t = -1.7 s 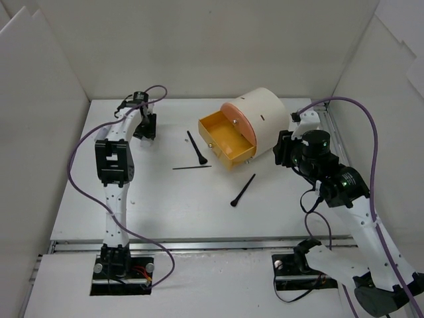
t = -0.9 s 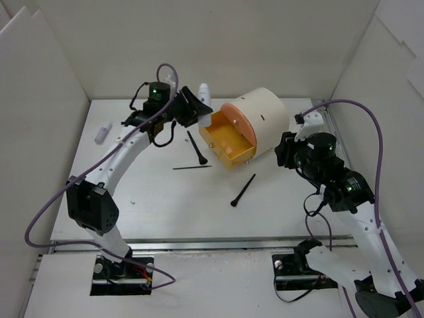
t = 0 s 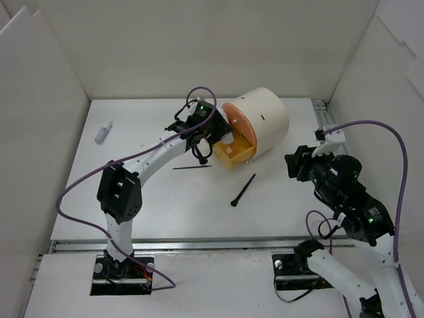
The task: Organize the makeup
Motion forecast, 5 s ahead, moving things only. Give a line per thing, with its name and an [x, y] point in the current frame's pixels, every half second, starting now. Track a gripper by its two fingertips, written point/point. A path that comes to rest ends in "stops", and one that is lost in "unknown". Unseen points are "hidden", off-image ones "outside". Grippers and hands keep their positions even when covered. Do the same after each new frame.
large white and lilac bottle: [224, 126] [231, 132] [234, 134] stops
small lilac bottle: [103, 133] [103, 133] [103, 133] [103, 133] [103, 133] [103, 133] [104, 133] [122, 91] [204, 109] [227, 121] [223, 138]
robot's left gripper: [225, 135]/[232, 129] [223, 127]/[234, 119] [109, 115]/[128, 107] [97, 137]/[116, 137] [89, 134]/[106, 135] [97, 135]/[108, 137] [103, 136]/[107, 137] [121, 95]/[126, 93] [208, 116]/[211, 112] [230, 128]/[234, 124] [227, 131]/[234, 125]
robot's right gripper: [286, 156]/[296, 154] [286, 156]/[296, 154] [279, 155]/[290, 153] [269, 156]/[280, 153] [254, 158]/[264, 155] [253, 155]/[263, 152] [256, 153]/[267, 150] [266, 149]/[278, 147] [277, 147]/[291, 145] [292, 151]/[308, 149] [295, 152]/[313, 150]

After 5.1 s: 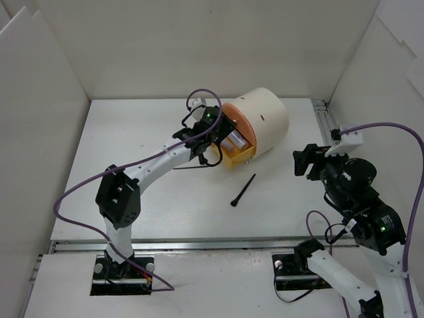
yellow drawer: [227, 139] [227, 139] [227, 139] [227, 139] [232, 133] [235, 133] [234, 135] [231, 135] [231, 135] [231, 135] [235, 135]
robot's left gripper: [227, 130]/[235, 124] [219, 116]/[221, 115] [193, 137]/[193, 137] [206, 141]/[206, 141] [216, 134]/[216, 134] [235, 124]/[235, 124] [225, 127]/[227, 126] [204, 125]/[208, 122] [219, 152]/[222, 147] [223, 142]/[226, 138] [228, 141]/[230, 139]
robot's right gripper: [294, 151]/[312, 150] [283, 117]/[301, 116] [288, 82]/[288, 82] [292, 89]/[292, 89] [287, 100]/[287, 100] [279, 102]/[279, 102] [276, 106]/[276, 106] [274, 110]/[274, 110] [275, 111]/[275, 111] [279, 110]/[279, 110] [287, 106]/[287, 106]

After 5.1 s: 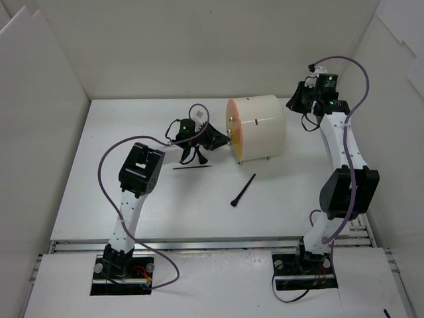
robot's left gripper: [229, 141]/[231, 139] [234, 148]/[236, 145] [234, 145]/[236, 141] [235, 144]/[236, 142] [234, 145]/[235, 143] [229, 147]/[230, 145] [220, 149]/[221, 148] [214, 154]/[216, 150] [193, 136]/[199, 132] [183, 143]/[190, 139] [189, 144]/[198, 141]
robot's right gripper: [287, 104]/[287, 104] [291, 103]/[291, 103] [293, 103]/[293, 103] [294, 105]/[294, 105] [294, 105]/[294, 105] [284, 104]/[284, 104] [278, 107]/[278, 107] [277, 108]/[277, 108] [280, 110]/[280, 110] [285, 123]/[286, 123] [288, 138]/[289, 138]

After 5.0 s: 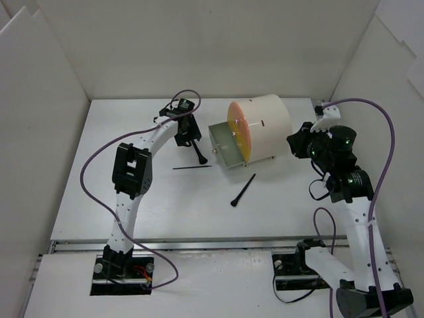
thick black makeup brush: [197, 148] [193, 150] [184, 152] [221, 119] [225, 136] [226, 141] stops
thin black makeup brush: [192, 167] [192, 167] [192, 174] [191, 181] [191, 182] [191, 183] [191, 183] [191, 183] [191, 183] hidden [193, 164]
robot's left gripper: [189, 144]/[198, 140] [190, 147]/[193, 146] [185, 150]/[186, 149] [222, 113]/[223, 112] [224, 130]/[231, 126] [196, 129]/[205, 126] [183, 170]/[190, 169] [185, 173]/[193, 179] [197, 177]/[202, 183] [192, 181]/[195, 186] [193, 158]/[198, 165]
robot's right gripper: [288, 138]/[289, 138] [290, 143]/[291, 143] [288, 144]/[288, 144] [288, 138]/[289, 138] [292, 137]/[293, 137] [286, 134]/[287, 134] [285, 136]/[286, 136] [281, 144]/[283, 144] stops

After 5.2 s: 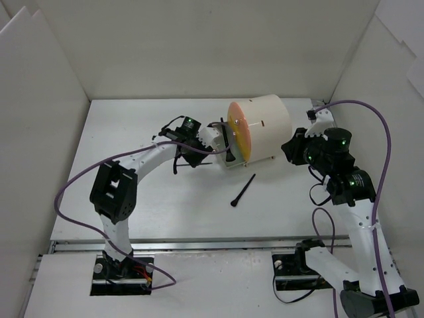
robot's left gripper: [194, 156]/[200, 162] [198, 132]/[204, 134] [217, 118]/[222, 117] [224, 125]/[229, 124] [223, 130]/[227, 129] [227, 133]/[228, 133] [229, 133]/[230, 132] [230, 133]/[230, 133] [228, 137]/[230, 137] [226, 138]/[231, 137] [192, 126]/[202, 125]
robot's right gripper: [282, 146]/[284, 146] [284, 142]/[285, 142] [289, 142]/[290, 142] [291, 147]/[293, 146] [293, 151]/[295, 150] [294, 151]/[296, 151] [294, 151]/[296, 151] [294, 152]/[296, 152] [293, 153]/[295, 152] [293, 153]/[295, 152] [290, 147]/[292, 147]

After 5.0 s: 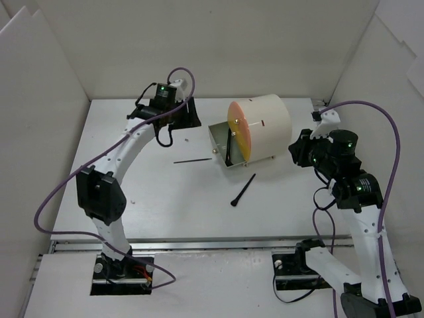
thick black makeup brush: [229, 148] [229, 148] [229, 148] [229, 148] [229, 148] [229, 148] [229, 148] [229, 148] [232, 150] [236, 153] [237, 153]
thin black makeup brush: [193, 161] [193, 161] [193, 161] [193, 161] [190, 163] [185, 167] [197, 150] [217, 127] [221, 135] [224, 145] [225, 148]
robot's left gripper: [192, 126]/[201, 125] [182, 156]/[190, 161] [185, 157]/[191, 161] [185, 158]/[189, 162] [182, 169]/[182, 169] [180, 177]/[180, 177] [190, 156]/[190, 156] [218, 134]/[218, 134] [228, 143]/[228, 143] [223, 147]/[233, 145] [230, 182]/[239, 190]
robot's right gripper: [290, 147]/[292, 147] [288, 146]/[290, 146] [291, 146]/[293, 146] [291, 146]/[293, 146] [290, 147]/[293, 147] [289, 147]/[291, 147] [289, 147]/[291, 147] [290, 147]/[292, 147] [291, 147]/[293, 147] [291, 147]/[294, 147] [297, 149]/[304, 148]

